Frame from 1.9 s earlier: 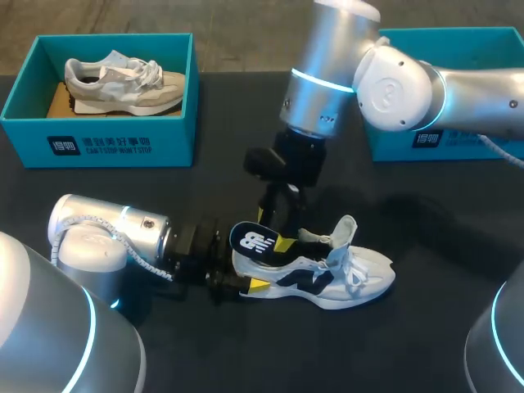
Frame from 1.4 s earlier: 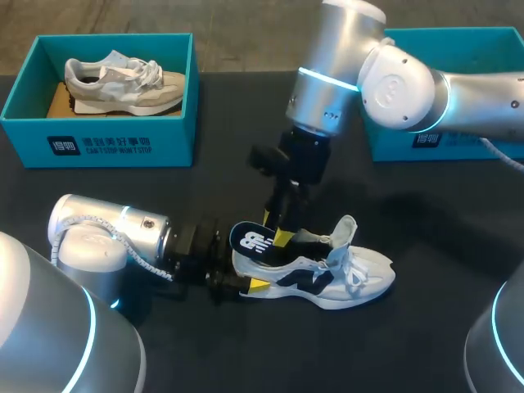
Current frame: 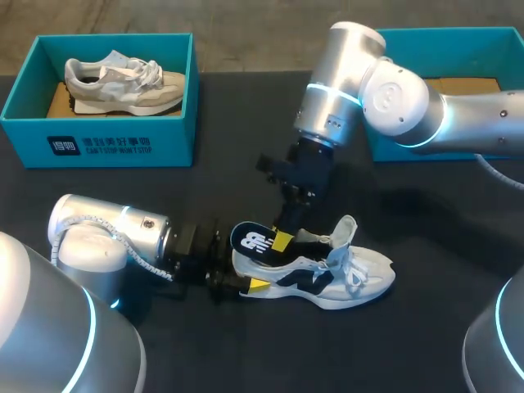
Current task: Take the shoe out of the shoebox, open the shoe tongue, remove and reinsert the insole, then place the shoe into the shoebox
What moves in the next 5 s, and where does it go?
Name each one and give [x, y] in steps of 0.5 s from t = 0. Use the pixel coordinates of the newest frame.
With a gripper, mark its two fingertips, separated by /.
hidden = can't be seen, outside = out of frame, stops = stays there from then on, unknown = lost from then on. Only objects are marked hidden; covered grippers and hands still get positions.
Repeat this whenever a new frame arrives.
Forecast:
black and blue insole: [293, 255] [284, 245] [275, 233] [268, 219] [260, 205] [272, 188] [281, 172] [320, 163] [337, 162] [361, 169] [389, 178]
robot's right gripper: [277, 251]/[275, 249] [268, 245]/[268, 245] [259, 225]/[259, 224] [257, 211]/[256, 211] [239, 202]/[238, 201] [260, 162]/[260, 162] [271, 160]/[270, 159] [317, 130]/[316, 130] [338, 144]/[337, 143] [367, 138]/[366, 138] [404, 153]/[403, 153]

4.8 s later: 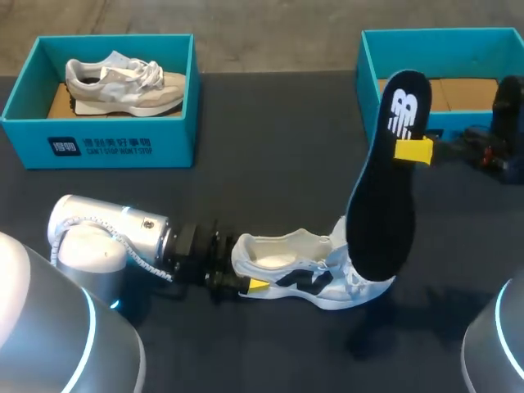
black and blue insole: [388, 180] [390, 175] [392, 170] [391, 164] [385, 156] [373, 149] [369, 153] [369, 157] stops
robot's left gripper: [273, 253]/[268, 284] [273, 254]/[268, 284] [273, 254]/[268, 284] [273, 254]/[268, 284] [273, 254]/[268, 284] [273, 254]/[268, 284] [273, 254]/[268, 284] [273, 254]/[268, 284] [270, 250]/[264, 287] [254, 248]/[244, 285] [233, 237]/[223, 274]
robot's right gripper: [394, 149]/[394, 148] [425, 153]/[425, 153] [409, 148]/[408, 147] [395, 130]/[395, 129] [386, 127]/[386, 126] [373, 122]/[373, 121] [367, 123]/[367, 123] [372, 130]/[371, 129] [372, 131]/[372, 131] stops

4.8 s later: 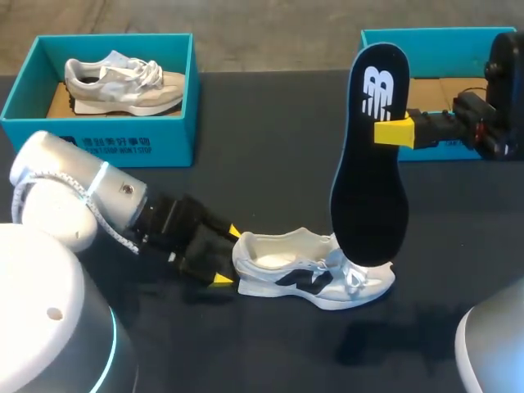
robot's left gripper: [240, 244]/[230, 282] [223, 229]/[214, 268] [223, 229]/[213, 268] [215, 212]/[208, 249] [217, 200]/[213, 237] [239, 197]/[233, 234] [258, 208]/[250, 245] [260, 213]/[250, 249] [291, 209]/[285, 246] [306, 216]/[303, 252] [304, 235]/[302, 251]

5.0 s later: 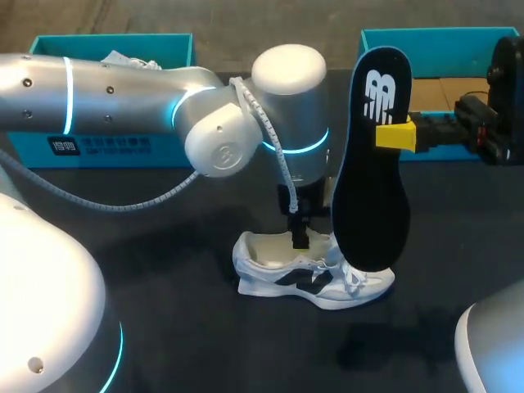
white sneaker with black logo: [313, 271] [307, 264] [292, 264] [267, 280] [257, 282] [261, 289] [267, 304] [273, 311] stops
robot's left gripper: [304, 235]/[302, 251] [298, 243]/[298, 245] [288, 239]/[287, 240] [271, 256]/[269, 257] [267, 264]/[265, 263] [275, 266]/[273, 266] [279, 284]/[277, 284] [289, 292]/[282, 291] [320, 256]/[280, 264] [301, 202]/[256, 223] [275, 198]/[235, 226]

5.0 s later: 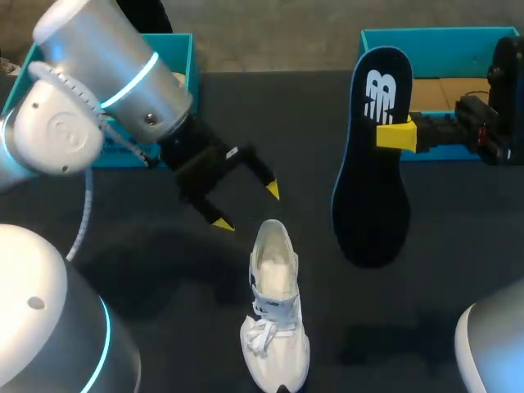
black and blue insole: [372, 163] [372, 163] [373, 158] [375, 147] [354, 115] [351, 98] [350, 107] [335, 111] [321, 115] [316, 125] [312, 133]
robot's left gripper: [275, 198]/[235, 226] [274, 179]/[243, 209] [262, 173]/[246, 204] [260, 175]/[248, 206] [259, 175]/[248, 206] [256, 167]/[252, 190] [247, 158]/[252, 180] [242, 144]/[249, 167] [242, 138]/[249, 164] [252, 134]/[258, 161] [268, 131]/[272, 156]
robot's right gripper: [376, 136]/[376, 135] [376, 136]/[376, 135] [376, 135]/[376, 135] [374, 113]/[374, 113] [350, 79]/[350, 79] [342, 63]/[342, 63] [341, 70]/[341, 71] [324, 75]/[324, 75] [314, 80]/[314, 80] [308, 93]/[308, 94] [306, 99]/[306, 99]

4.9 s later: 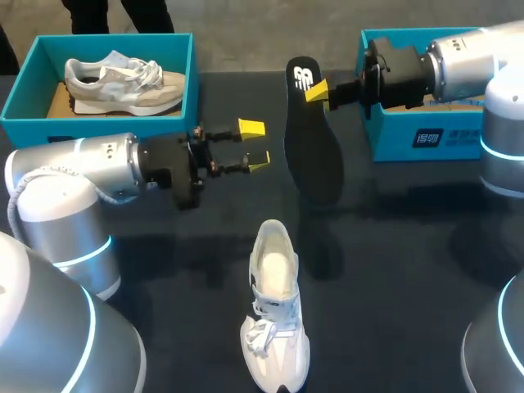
black and blue insole: [312, 133] [312, 133] [313, 133] [314, 133] [318, 135] [303, 141] [281, 150] [272, 155] [268, 150] [260, 133] [247, 132]
robot's left gripper: [264, 131]/[268, 157] [288, 126]/[288, 147] [300, 130]/[300, 142] [308, 127]/[307, 136] [314, 132]/[314, 134] [300, 138]/[300, 140] [275, 146]/[275, 148] [263, 146]/[263, 149] [266, 144]/[266, 148] [258, 134]/[258, 137] [246, 136]/[246, 138]
robot's right gripper: [306, 99]/[306, 100] [306, 98]/[306, 99] [306, 98]/[306, 99] [306, 98]/[306, 99] [307, 96]/[307, 101] [319, 91]/[323, 121] [331, 117]/[335, 149] [332, 121]/[336, 153] stops

